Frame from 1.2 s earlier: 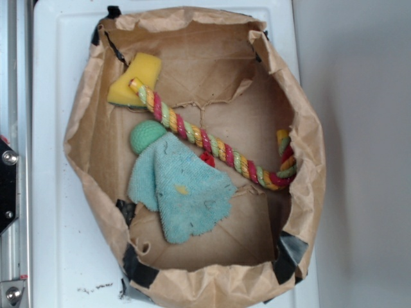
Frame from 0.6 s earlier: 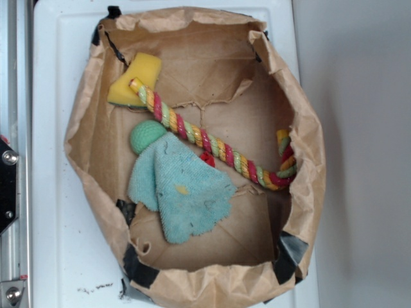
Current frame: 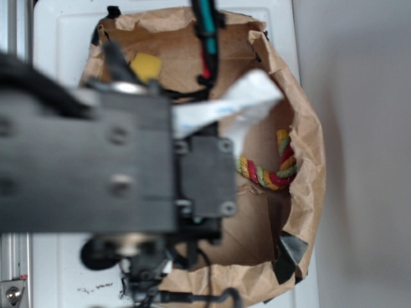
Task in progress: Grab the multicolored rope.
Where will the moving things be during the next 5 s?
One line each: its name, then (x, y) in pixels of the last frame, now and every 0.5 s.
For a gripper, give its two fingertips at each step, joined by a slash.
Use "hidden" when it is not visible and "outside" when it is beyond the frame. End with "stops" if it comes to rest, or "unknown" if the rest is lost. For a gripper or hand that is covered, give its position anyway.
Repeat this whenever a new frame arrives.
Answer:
black robot gripper: (151, 138)/(151, 221) (210, 130)/(210, 209) (215, 127)/(215, 205) (222, 106)/(222, 184) (233, 107)/(229, 181) (244, 117)/(235, 188) (258, 123)/(250, 196) (258, 125)/(250, 195) (257, 126)/(249, 193) (258, 128)/(249, 192) (257, 132)/(249, 189)

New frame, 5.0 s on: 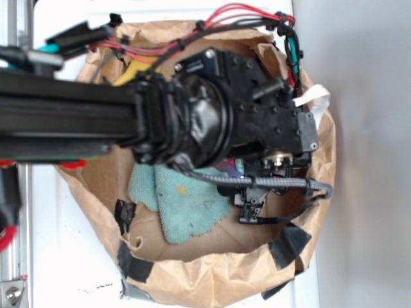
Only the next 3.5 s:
multicolored twisted rope: (220, 146) (220, 147) (220, 148) (219, 148) (200, 146) (182, 145) stops
light blue cloth: (180, 188) (180, 188) (180, 189) (177, 192) (172, 191) hidden hidden hidden
black robot gripper: (257, 132)/(249, 189) (254, 133)/(247, 190) (253, 149)/(247, 181) (250, 156)/(245, 174) (235, 150)/(230, 169) (214, 147)/(210, 167) (200, 149)/(197, 170) (189, 151)/(187, 172)

